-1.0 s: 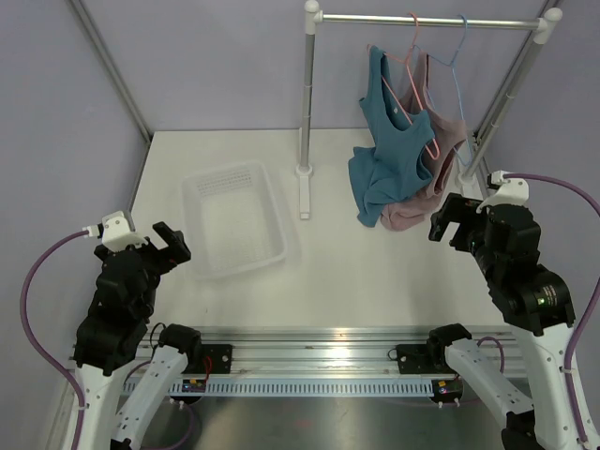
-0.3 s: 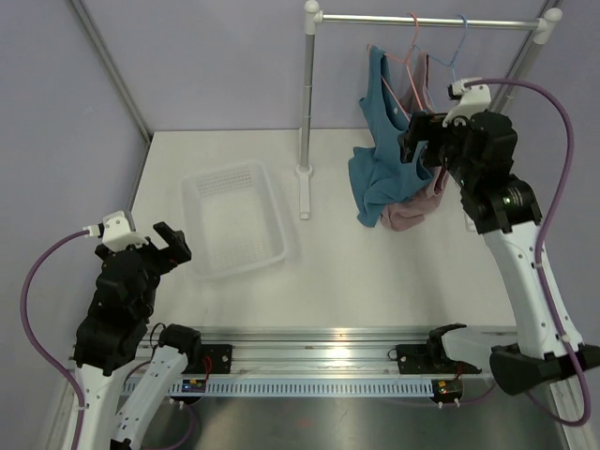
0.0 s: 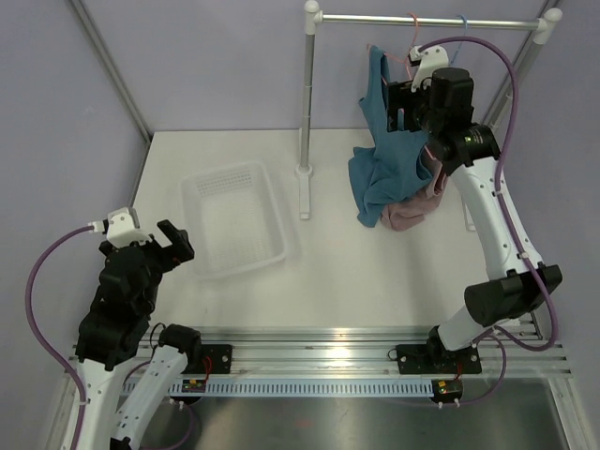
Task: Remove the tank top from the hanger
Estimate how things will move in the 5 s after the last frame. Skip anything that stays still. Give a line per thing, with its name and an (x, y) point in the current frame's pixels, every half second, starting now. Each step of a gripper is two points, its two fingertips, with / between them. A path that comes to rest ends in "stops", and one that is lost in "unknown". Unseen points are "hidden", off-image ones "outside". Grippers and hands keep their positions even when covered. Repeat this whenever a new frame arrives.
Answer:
teal tank top: (389, 155) (389, 155) (386, 146) (386, 156) (390, 211) (387, 249) (384, 251) (381, 256) (375, 272) (368, 286) (366, 286)
pink wire hanger: (407, 86) (405, 87) (404, 79) (411, 101) (419, 169) (425, 211) (423, 221) (420, 214) (428, 167) (448, 130) (432, 118)
robot's left gripper: (148, 243)/(184, 230) (151, 242)/(187, 230) (152, 242)/(188, 230) (177, 209)/(214, 204) (277, 166)/(316, 181) (347, 166)/(376, 187) (353, 159)/(354, 160) (313, 145)/(313, 145) (362, 222)/(362, 222) (333, 219)/(345, 224) (283, 201)/(320, 213)
robot's right gripper: (390, 111)/(424, 104) (405, 92)/(412, 90) (403, 91)/(403, 91) (411, 95)/(411, 95) (418, 187)/(418, 187) (424, 224)/(424, 224) (426, 232)/(426, 232) (428, 252)/(428, 252) (416, 188)/(416, 188) (445, 176)/(445, 176) (431, 126)/(431, 126)

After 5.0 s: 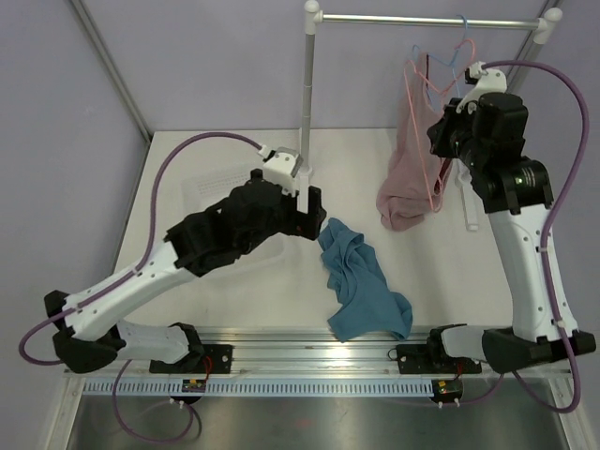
teal tank top: (366, 286) (366, 286) (366, 286) (366, 286) (363, 284) (353, 278) (329, 229) (233, 200) (238, 241) stops
pink wire hanger: (433, 120) (414, 85) (407, 85) stops
robot's left gripper: (288, 200)/(324, 212) (257, 228)/(291, 242) (269, 235)/(302, 250) (316, 249)/(347, 269) (343, 269)/(370, 289) (359, 287)/(359, 287) (315, 209)/(316, 209) (223, 181)/(224, 181) (200, 209)/(234, 202) (142, 224)/(182, 210) (111, 261)/(153, 245)
robot's right gripper: (433, 131)/(433, 131) (412, 74)/(412, 74) (397, 91)/(416, 90) (419, 135)/(460, 133) (420, 221)/(455, 212) (421, 227)/(456, 217) (427, 228)/(463, 219) (426, 225)/(463, 218) (418, 221)/(453, 216) (425, 219)/(463, 221) (434, 229)/(474, 231)

